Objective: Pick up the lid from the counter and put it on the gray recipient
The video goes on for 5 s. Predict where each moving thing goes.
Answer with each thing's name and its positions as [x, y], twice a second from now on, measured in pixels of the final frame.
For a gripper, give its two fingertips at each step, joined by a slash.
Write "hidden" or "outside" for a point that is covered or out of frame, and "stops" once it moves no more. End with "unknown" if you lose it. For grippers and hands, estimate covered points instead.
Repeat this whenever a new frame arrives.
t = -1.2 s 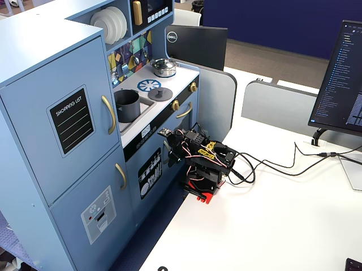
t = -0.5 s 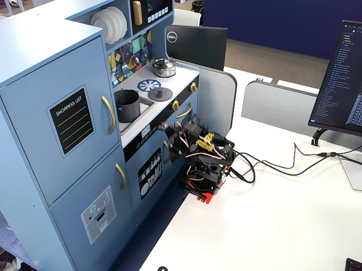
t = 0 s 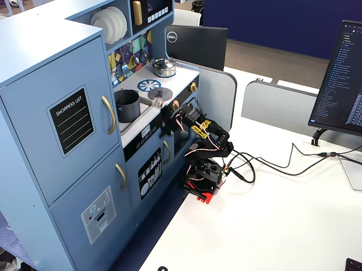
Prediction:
gray round lid: [160, 94] [160, 95] [161, 95] [160, 95] [160, 94] [160, 94] [160, 94] [158, 92] [146, 84] [133, 84] [125, 91]
black robot gripper: [160, 137]/[162, 134] [158, 115]/[166, 112] [156, 94]/[169, 90] [154, 91]/[168, 87] [153, 93]/[165, 89] [152, 94]/[163, 89] [154, 93]/[161, 90] [154, 90]/[158, 88] [143, 83]/[147, 81] [130, 83]/[133, 80] [121, 89]/[125, 86]

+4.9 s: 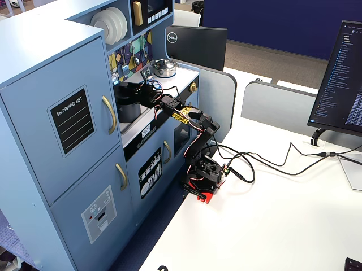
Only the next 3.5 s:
black robot gripper: [120, 88]/[124, 85] [122, 94]/[126, 91] [121, 96]/[125, 93] [120, 96]/[124, 93] [119, 98]/[125, 92] [124, 102]/[132, 95] [151, 130]/[154, 125] [166, 159]/[164, 154]

